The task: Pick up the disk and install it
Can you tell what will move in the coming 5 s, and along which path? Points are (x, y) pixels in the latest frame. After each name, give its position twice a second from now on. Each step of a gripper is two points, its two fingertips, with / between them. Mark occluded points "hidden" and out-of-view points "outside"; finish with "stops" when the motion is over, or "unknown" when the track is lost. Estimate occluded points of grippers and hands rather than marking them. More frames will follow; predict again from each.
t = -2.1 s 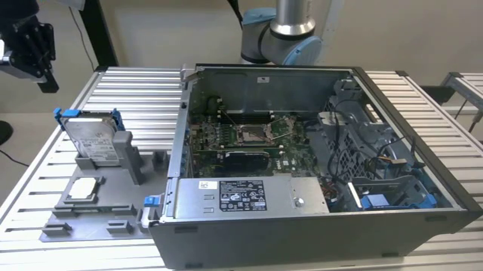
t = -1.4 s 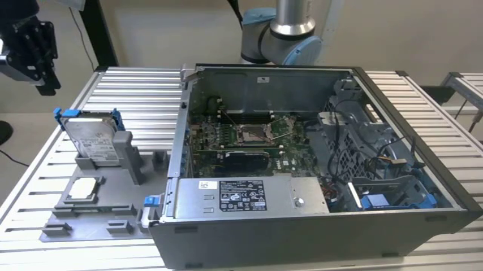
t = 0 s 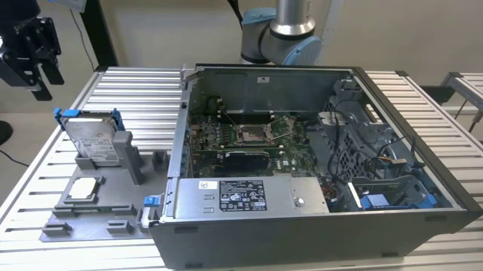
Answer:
gripper: (53, 93)/(53, 93) (56, 96)/(56, 96) (59, 101)/(59, 101) (63, 105)/(63, 105) (66, 108)/(66, 108) (66, 108)/(66, 108) (72, 88)/(54, 118) (73, 89)/(55, 119) (75, 93)/(57, 123) (77, 96)/(61, 126) (79, 100)/(63, 130)

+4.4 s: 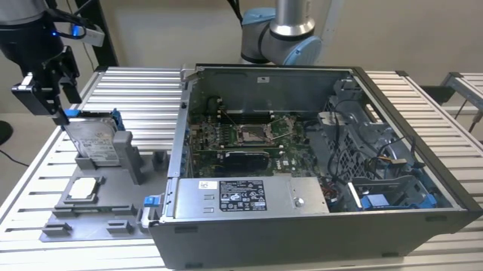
gripper: (77, 96)/(60, 126) (79, 99)/(63, 129) (81, 102)/(65, 133) (82, 105)/(67, 136) (84, 108)/(69, 139) (85, 111)/(71, 141) (87, 113)/(73, 143) (87, 113)/(73, 144) (87, 113)/(73, 144) (83, 132)/(83, 132) (83, 132)/(83, 132)

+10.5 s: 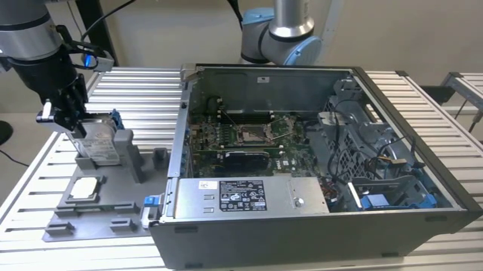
hard disk in blue caddy: (95, 138) (95, 137) (95, 137) (95, 137) (94, 134) (93, 131) (91, 127) (89, 124) (88, 119) (85, 112) (82, 103)
gripper: (83, 132)/(83, 132) (84, 132)/(84, 132) (84, 132)/(84, 132) (84, 132)/(84, 132) (83, 130)/(83, 130) (81, 126)/(81, 126) (79, 123)/(79, 123) (77, 119)/(77, 119) (74, 113)/(74, 113) (69, 103)/(69, 103) (63, 93)/(63, 93)

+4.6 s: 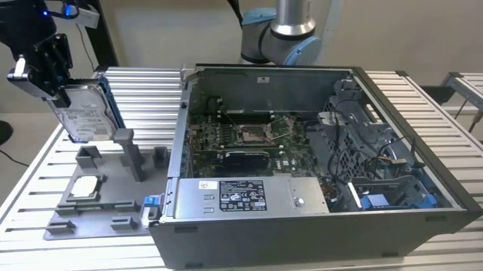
hard disk in blue caddy: (84, 110) (81, 102) (78, 95) (75, 88) (71, 79) (66, 70) (61, 61) (57, 52) (54, 48) stops
gripper: (68, 101)/(68, 101) (62, 91)/(62, 91) (58, 83)/(58, 83) (55, 76)/(55, 76) (51, 69)/(51, 69) (45, 57)/(45, 57) (39, 47)/(39, 47) (34, 36)/(34, 36) (31, 30)/(31, 30) stops

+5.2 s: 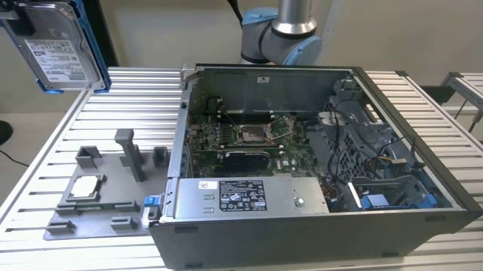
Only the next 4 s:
hard disk in blue caddy: (56, 47) (65, 47) (73, 47) (83, 47) (92, 47) (102, 47) (113, 47) (125, 47) (137, 47)
gripper: (33, 30)/(33, 30) (43, 30)/(43, 30) (52, 30)/(52, 30) (63, 30)/(63, 30) (74, 31)/(74, 31) (84, 31)/(84, 31) (96, 31)/(96, 31) (110, 31)/(110, 31) (123, 31)/(123, 31)

